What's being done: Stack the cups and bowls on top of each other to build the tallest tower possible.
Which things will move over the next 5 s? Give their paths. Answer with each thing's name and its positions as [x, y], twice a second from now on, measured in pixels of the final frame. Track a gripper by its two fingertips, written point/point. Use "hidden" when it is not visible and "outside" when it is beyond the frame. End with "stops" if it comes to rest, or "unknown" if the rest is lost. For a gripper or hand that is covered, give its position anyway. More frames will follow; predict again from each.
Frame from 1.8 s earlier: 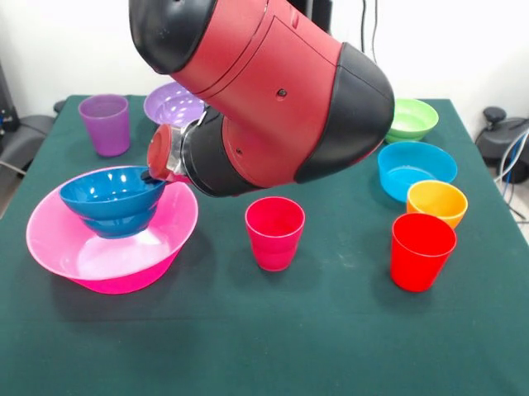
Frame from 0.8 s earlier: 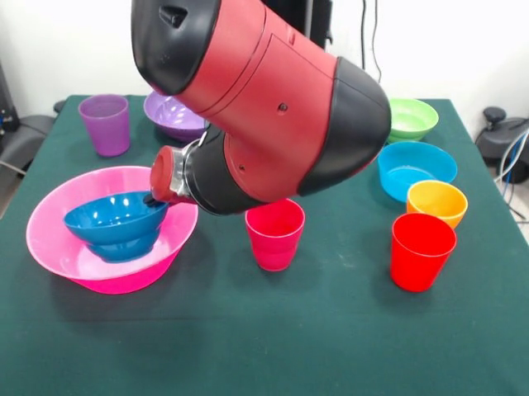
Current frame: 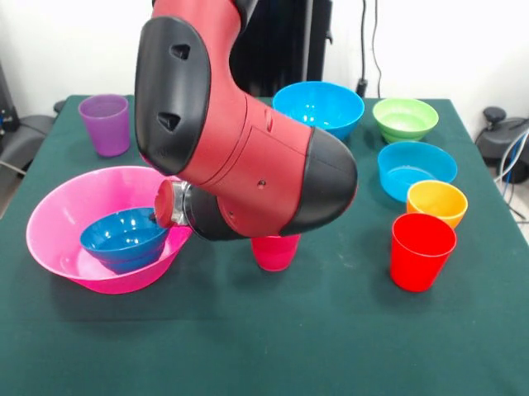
small dark blue bowl: [125, 240] [128, 241] [122, 240] [95, 237] [86, 234] [88, 223] [91, 211] [97, 210] [104, 211] [111, 212] [118, 215]
gripper: [165, 221]/[165, 221] [167, 222]/[167, 222] [162, 219]/[162, 219] [136, 214]/[136, 214] [126, 211]/[126, 211] [129, 201]/[129, 201] [132, 187]/[132, 187] [137, 189]/[137, 189] [142, 187]/[142, 187] [149, 189]/[149, 189] [156, 193]/[156, 193]

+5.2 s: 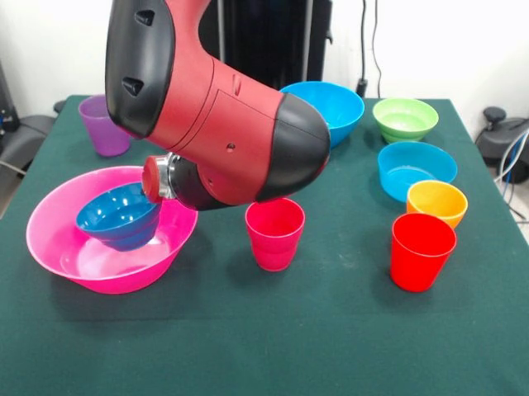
small dark blue bowl: [120, 216] [127, 220] [125, 221] [112, 225] [110, 226] [110, 226] [111, 226] [112, 226] [112, 226] [112, 225] [114, 218]
gripper: [157, 193]/[157, 193] [163, 197]/[163, 197] [163, 198]/[163, 198] [150, 202]/[150, 202] [147, 203]/[147, 203] [147, 203]/[147, 203] [148, 204]/[148, 204] stops

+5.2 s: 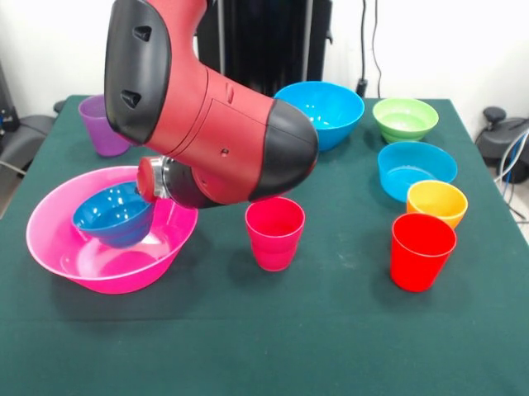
small dark blue bowl: [115, 214] [108, 206] [105, 205] [105, 211] [113, 221] [136, 229] [145, 233] stops
gripper: [151, 193]/[151, 193] [145, 185]/[145, 185] [141, 184]/[141, 184] [140, 189]/[140, 189] [147, 199]/[147, 199] [165, 201]/[156, 202] [172, 199]/[146, 201] [172, 199]/[146, 201] [172, 201]/[146, 203] [180, 197]/[154, 199] [190, 188]/[161, 188]

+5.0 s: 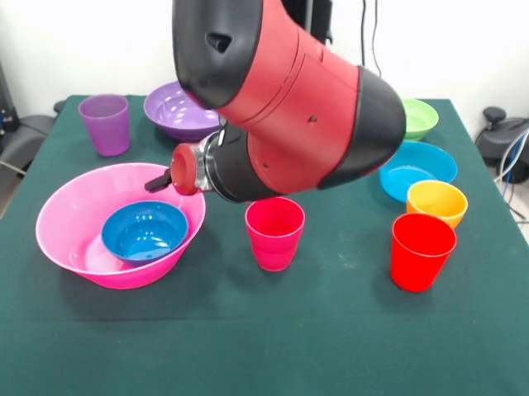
small dark blue bowl: [145, 233] [145, 233] [145, 233] [145, 233] [145, 233] [145, 233] [145, 233] [139, 233] [127, 232] [117, 231] [115, 231]
large pink bowl: [120, 224] [120, 224] [120, 224] [120, 224] [120, 224] [120, 224] [120, 224] [115, 224] [104, 222] [94, 221] [93, 221]
gripper: [190, 188]/[161, 188] [194, 189]/[165, 189] [179, 190]/[179, 190] [173, 196]/[173, 196] [159, 215]/[159, 215] [161, 229]/[161, 229] [165, 232]/[165, 232] [164, 234]/[164, 234] [144, 240]/[144, 240] [132, 241]/[132, 241] [132, 241]/[132, 241]

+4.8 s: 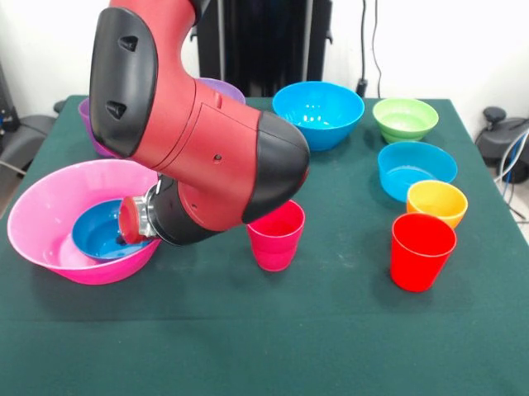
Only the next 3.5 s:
gripper: [132, 241]/[132, 241] [132, 241]/[132, 241] [134, 234]/[134, 234] [157, 223]/[157, 223] [163, 220]/[163, 220] [142, 232]/[142, 232] [120, 233]/[120, 233] [119, 233]/[119, 233]

